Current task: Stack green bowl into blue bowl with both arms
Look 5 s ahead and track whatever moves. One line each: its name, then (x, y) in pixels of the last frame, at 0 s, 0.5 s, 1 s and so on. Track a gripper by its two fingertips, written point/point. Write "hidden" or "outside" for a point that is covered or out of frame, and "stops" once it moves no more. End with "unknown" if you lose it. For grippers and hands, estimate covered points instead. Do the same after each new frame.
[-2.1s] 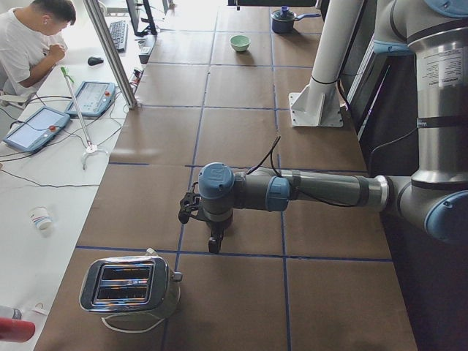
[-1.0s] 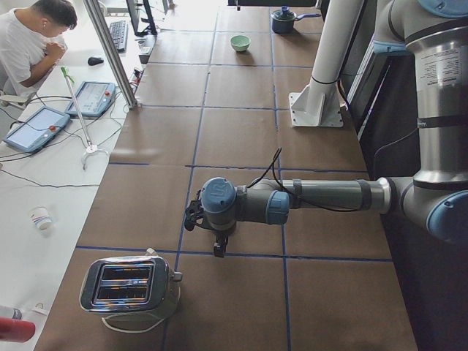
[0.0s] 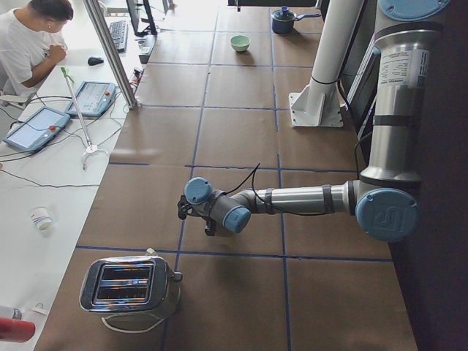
left gripper: (209, 235)/(211, 231) (205, 220)/(207, 216) (217, 154)/(218, 151) (227, 112)/(227, 109) (230, 114)/(230, 110) (233, 115)/(234, 111) (229, 116)/(230, 110) (228, 116)/(230, 110) (224, 112)/(226, 108) (217, 107)/(219, 103) (212, 103)/(213, 100)
right gripper: (238, 12)/(240, 10) (238, 12)/(240, 11) (238, 15)/(239, 13) (237, 17)/(238, 15) (237, 19)/(238, 16) (236, 20)/(238, 17) (236, 33)/(237, 30) (237, 41)/(238, 37) (237, 51)/(238, 47) (236, 62)/(237, 59) (235, 72)/(237, 69)

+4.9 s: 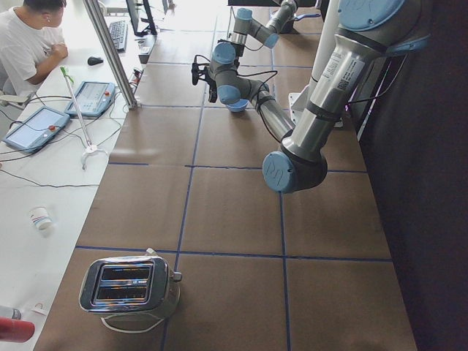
left gripper: (212, 103)/(214, 99) (211, 103)/(213, 100) (211, 104)/(212, 100) (211, 104)/(212, 100) (210, 105)/(212, 101) (208, 109)/(210, 105) (210, 136)/(213, 133) (213, 182)/(217, 179) (217, 227)/(222, 225) (219, 241)/(225, 238) (221, 241)/(226, 238)
right gripper: (235, 71)/(236, 68) (236, 75)/(238, 72) (238, 79)/(240, 76) (240, 84)/(242, 81) (240, 82)/(242, 79) (234, 56)/(238, 53) (231, 38)/(235, 35) (231, 25)/(234, 22) (230, 12)/(232, 10) stops

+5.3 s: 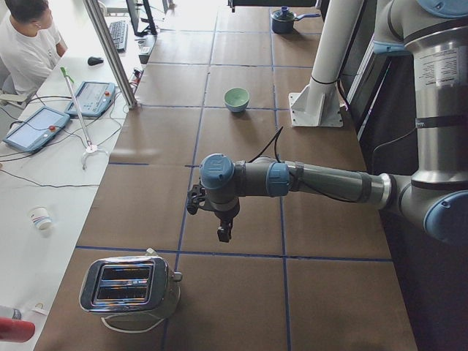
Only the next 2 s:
left gripper: (222, 242)/(227, 238) (222, 244)/(227, 240) (222, 245)/(226, 241) (222, 248)/(226, 244) (224, 263)/(227, 257)

